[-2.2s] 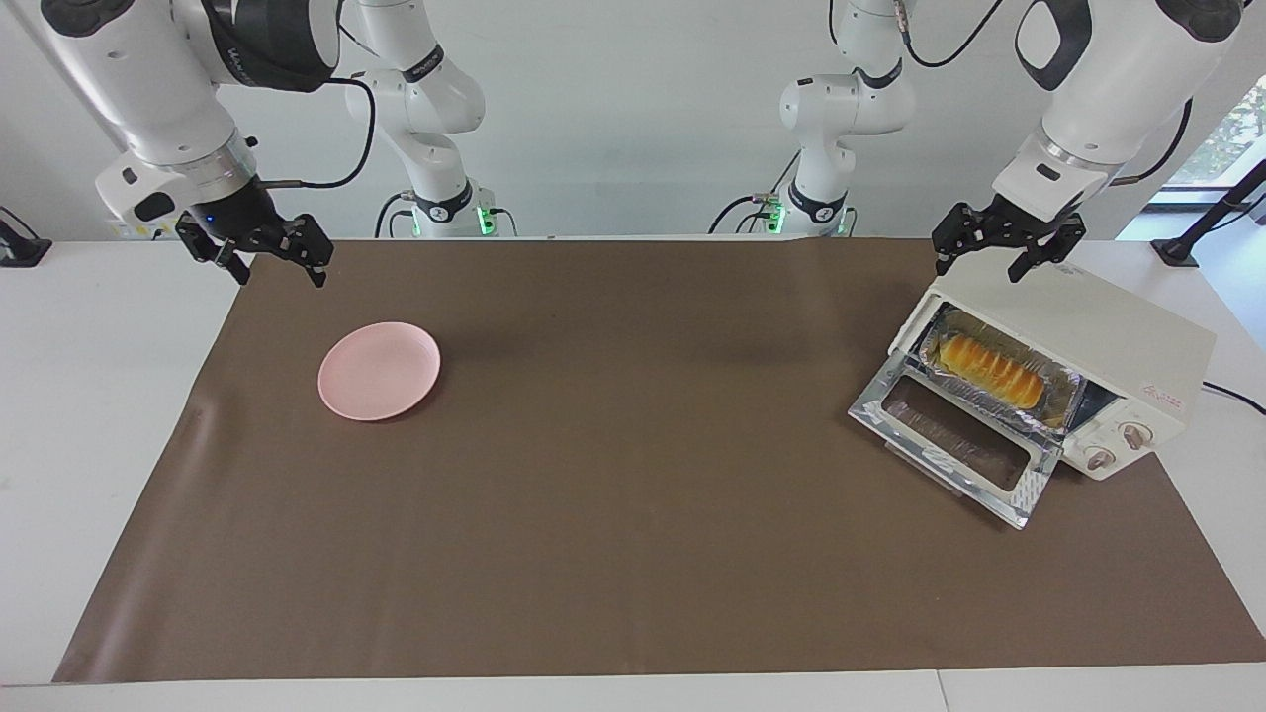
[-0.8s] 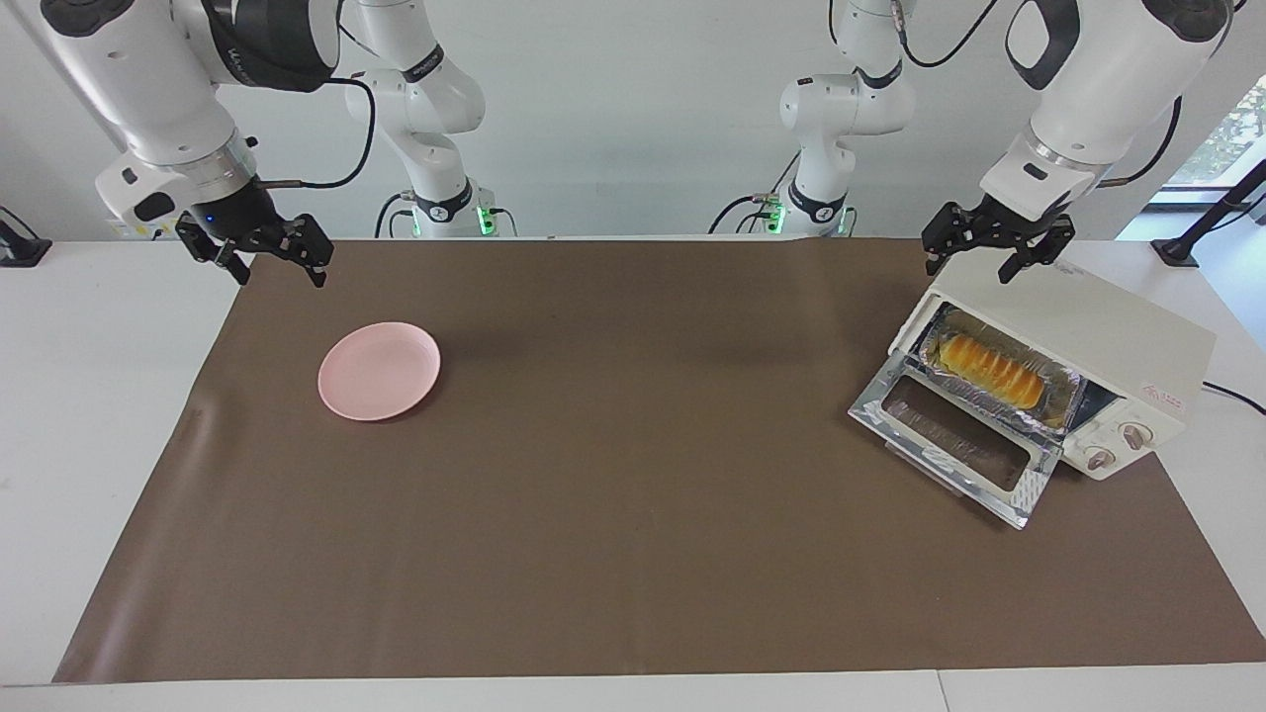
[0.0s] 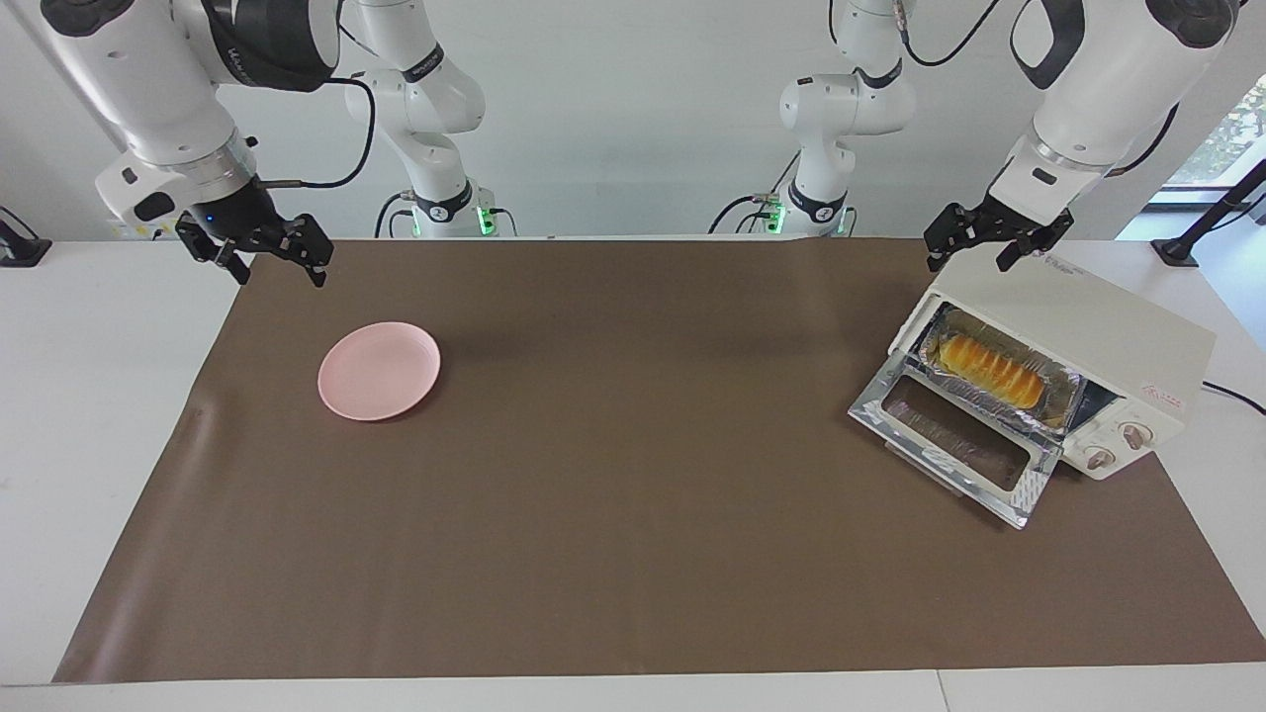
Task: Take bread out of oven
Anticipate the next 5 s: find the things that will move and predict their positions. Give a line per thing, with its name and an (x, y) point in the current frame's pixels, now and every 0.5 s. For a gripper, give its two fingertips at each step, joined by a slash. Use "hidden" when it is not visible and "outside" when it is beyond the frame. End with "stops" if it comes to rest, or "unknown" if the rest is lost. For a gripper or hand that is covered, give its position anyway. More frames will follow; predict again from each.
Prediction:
foil tray: (995, 372) (995, 372) (995, 372) (995, 372) (995, 372) (995, 372) (996, 373) (995, 377) (986, 385) (938, 399) (858, 417)
golden ridged bread loaf: (991, 370) (991, 370) (991, 370) (991, 370) (991, 370) (991, 370) (992, 371) (989, 377) (975, 387) (925, 401) (846, 417)
robot's left gripper: (938, 266)/(1002, 264) (930, 332)/(984, 306) (942, 405)/(988, 365) (959, 426)/(990, 378) (959, 429)/(985, 379) (958, 434)/(981, 384) (966, 434)/(984, 388) (974, 417)/(975, 413) (972, 422)/(972, 422) (921, 433)/(922, 433) (816, 446)/(816, 445)

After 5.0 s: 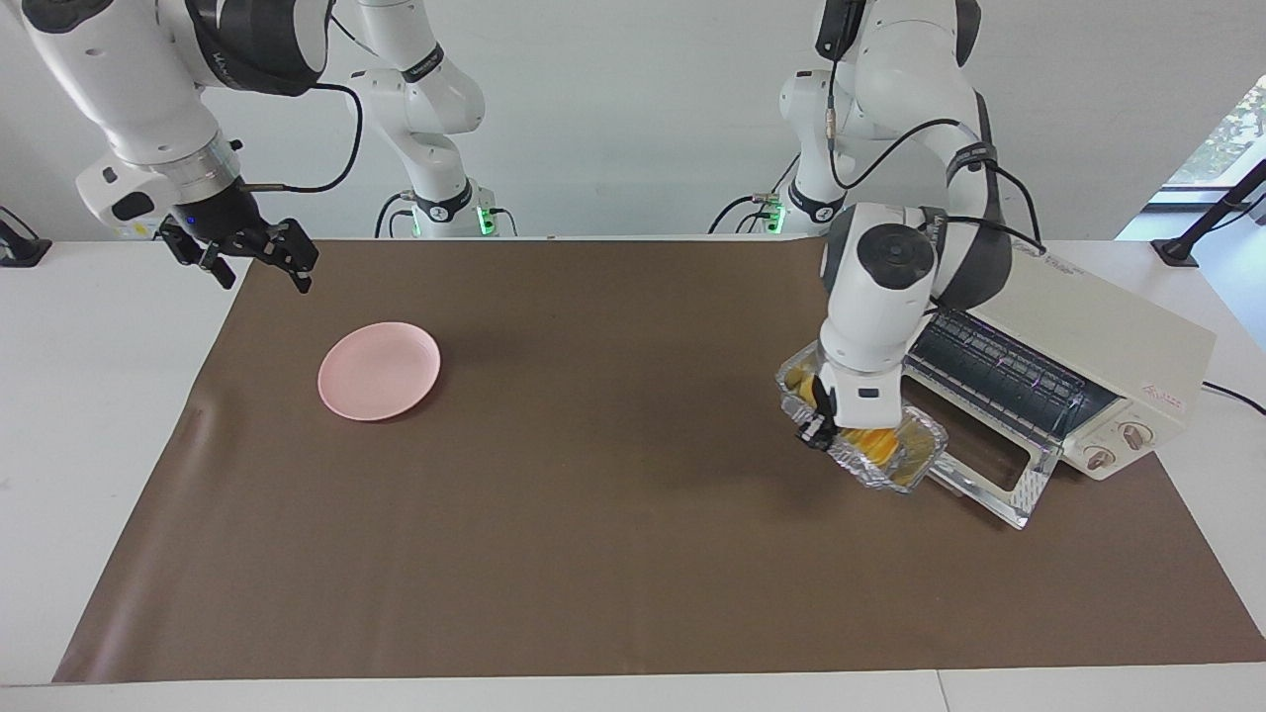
foil tray: (861, 417) (742, 418) (667, 415) (635, 414) (627, 414) stops
golden ridged bread loaf: (849, 417) (731, 419) (661, 414) (631, 412) stops
robot's left gripper: (818, 446)/(819, 445) (690, 425)/(691, 425) (621, 419)/(622, 419) (586, 403)/(587, 403) (585, 412)/(586, 412) (573, 412)/(606, 413) (621, 403)/(682, 394) (796, 380)/(852, 358) (942, 346)/(997, 326) (944, 295)/(1001, 281) (937, 268)/(998, 261)
robot's right gripper: (231, 283)/(302, 287) (232, 283)/(302, 287) (232, 283)/(302, 287) (232, 283)/(302, 287) (232, 283)/(302, 287) (234, 283)/(305, 287) (259, 282)/(330, 282) (299, 288)/(370, 287) (383, 350)/(449, 350) (493, 421)/(555, 421) (544, 421)/(601, 424)

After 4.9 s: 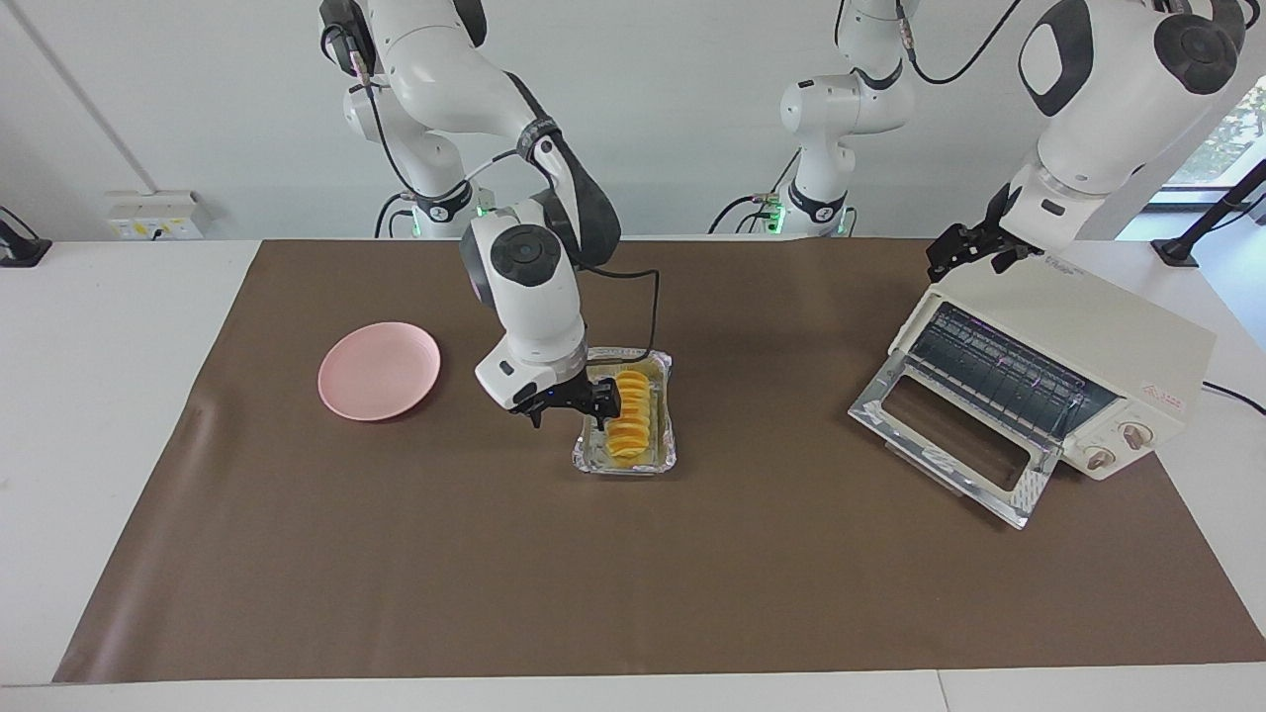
foil tray: (625, 411) (625, 411) (625, 411) (625, 411) (581, 427) (482, 449) (382, 474) (368, 492) stops
golden ridged bread loaf: (629, 415) (629, 415) (629, 415) (629, 415) (585, 429) (489, 451) (392, 474) (377, 492) (385, 489) stops
robot's right gripper: (540, 424)/(599, 427) (547, 411)/(602, 414) (557, 396)/(608, 401) (572, 409)/(594, 411) (575, 412)/(576, 412) (432, 451)/(434, 450) (317, 477)/(318, 477) (328, 499)/(329, 499) (330, 490)/(331, 490) (323, 487)/(340, 483) (338, 492)/(400, 474)

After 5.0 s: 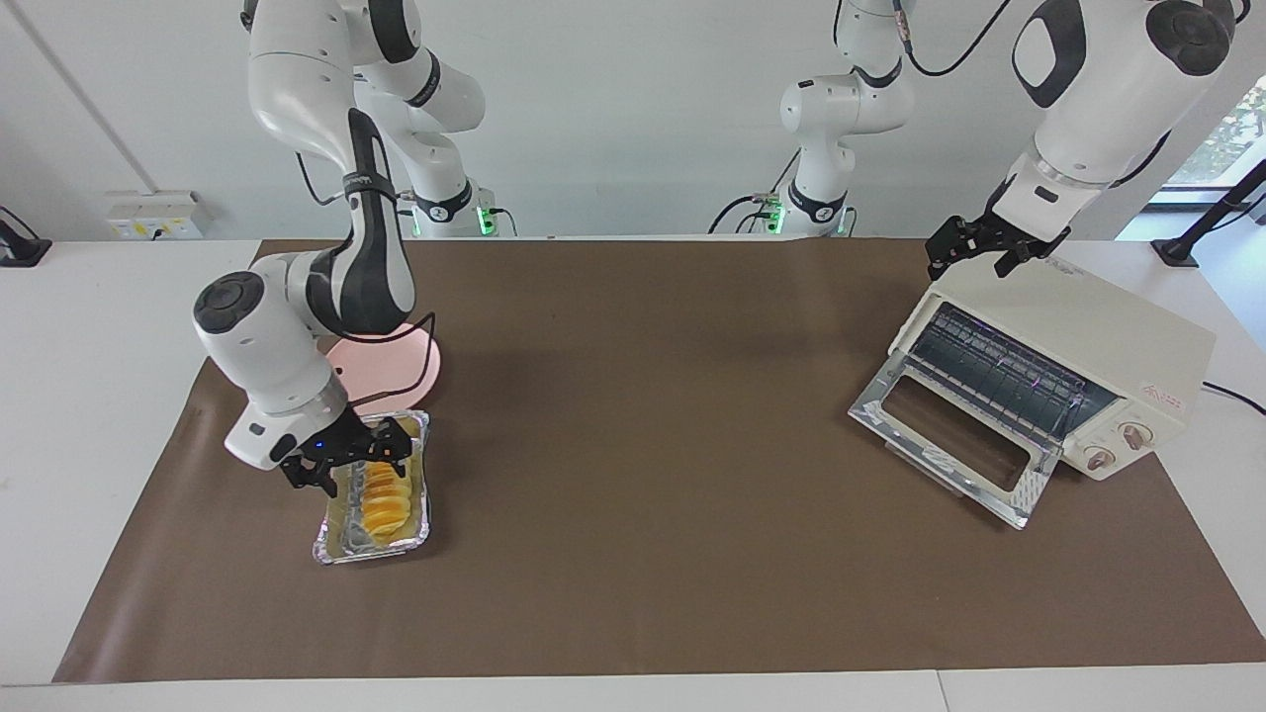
golden ridged bread loaf: (388, 487) (388, 487) (388, 488) (390, 489) (388, 472) (376, 431) (366, 378) (368, 342) (376, 349) (374, 362) (379, 367)
robot's right gripper: (336, 492)/(399, 474) (348, 496)/(409, 480) (353, 497)/(412, 482) (374, 495)/(401, 488) (385, 487)/(391, 485) (373, 452)/(378, 451) (344, 378)/(349, 377) (370, 345)/(374, 344) (370, 357)/(374, 356) (363, 368)/(375, 365) (324, 363)/(380, 354)

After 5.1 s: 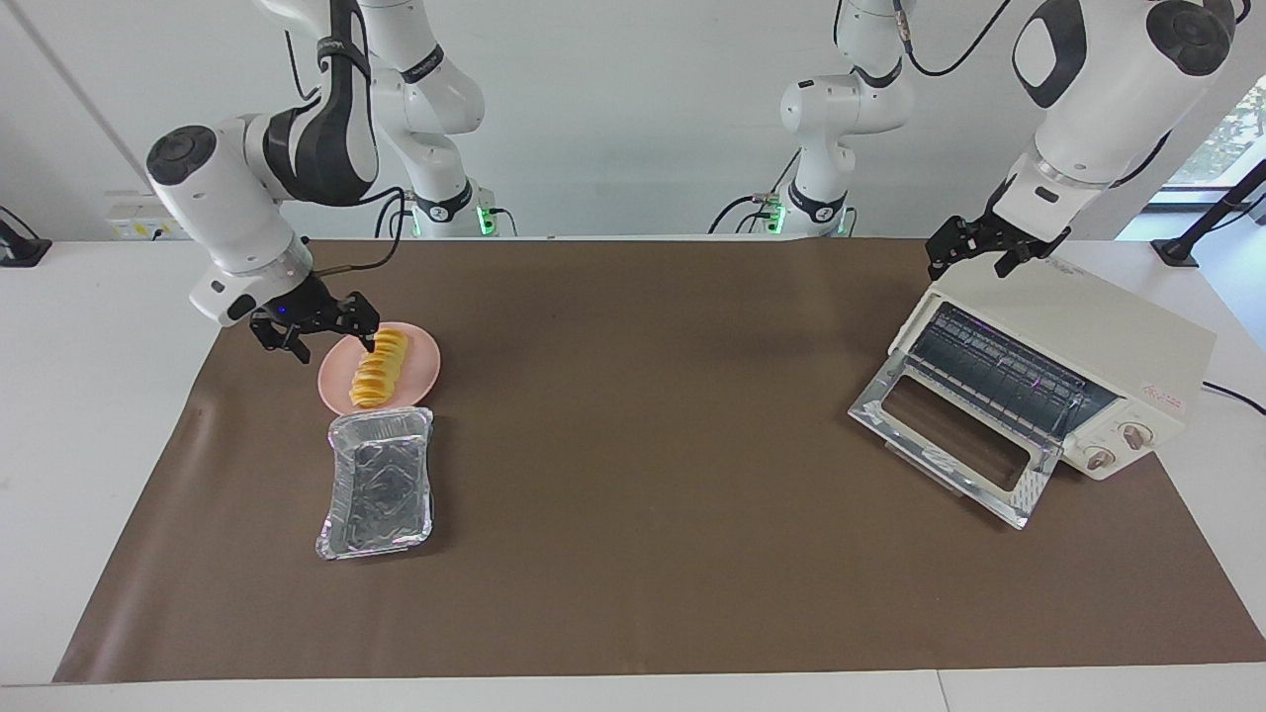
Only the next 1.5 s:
robot's right gripper: (309, 359)/(369, 349) (274, 318)/(340, 308) (248, 259)/(318, 253) (243, 272)/(313, 267)

